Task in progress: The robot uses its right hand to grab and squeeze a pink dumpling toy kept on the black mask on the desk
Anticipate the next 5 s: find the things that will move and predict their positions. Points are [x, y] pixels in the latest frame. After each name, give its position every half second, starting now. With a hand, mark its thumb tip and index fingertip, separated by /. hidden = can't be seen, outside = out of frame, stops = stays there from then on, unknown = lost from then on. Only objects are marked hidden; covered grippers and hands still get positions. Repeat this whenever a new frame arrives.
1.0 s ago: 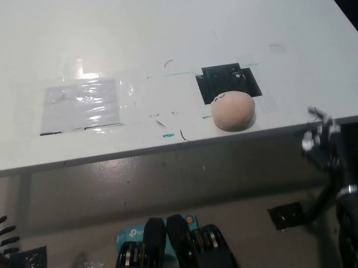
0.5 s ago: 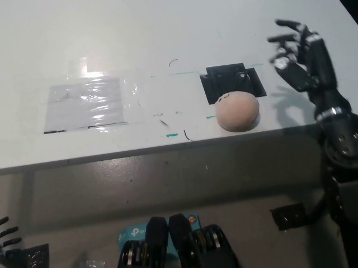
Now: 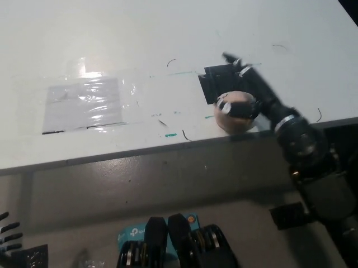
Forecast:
pink dumpling toy: [235, 111] [237, 109] [239, 107] [240, 111] [239, 106] [239, 86] [241, 87] [244, 102] [245, 108] stops
right robot hand: [215, 103]/[223, 54] [214, 108]/[230, 70] [217, 103]/[223, 75] [219, 107]/[217, 90] [219, 104]/[218, 97] [218, 83]/[218, 80] [219, 86]/[225, 79] [220, 100]/[228, 82] [215, 105]/[225, 67] [211, 117]/[223, 66] [224, 105]/[234, 48]
left robot hand: [0, 247]/[8, 214] [0, 246]/[11, 212] [0, 244]/[9, 209] [0, 243]/[8, 209] [0, 242]/[9, 207] [0, 239]/[7, 204] [0, 236]/[6, 200] [0, 236]/[7, 200] [0, 238]/[8, 202] [0, 238]/[7, 203] [0, 241]/[9, 205]

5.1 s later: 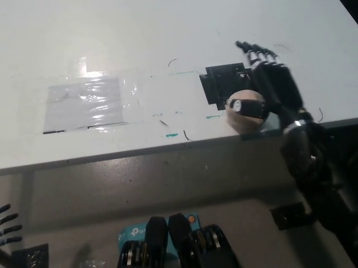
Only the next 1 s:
right robot hand: [227, 102]/[237, 43] [287, 121]/[293, 80] [310, 150]/[309, 127]

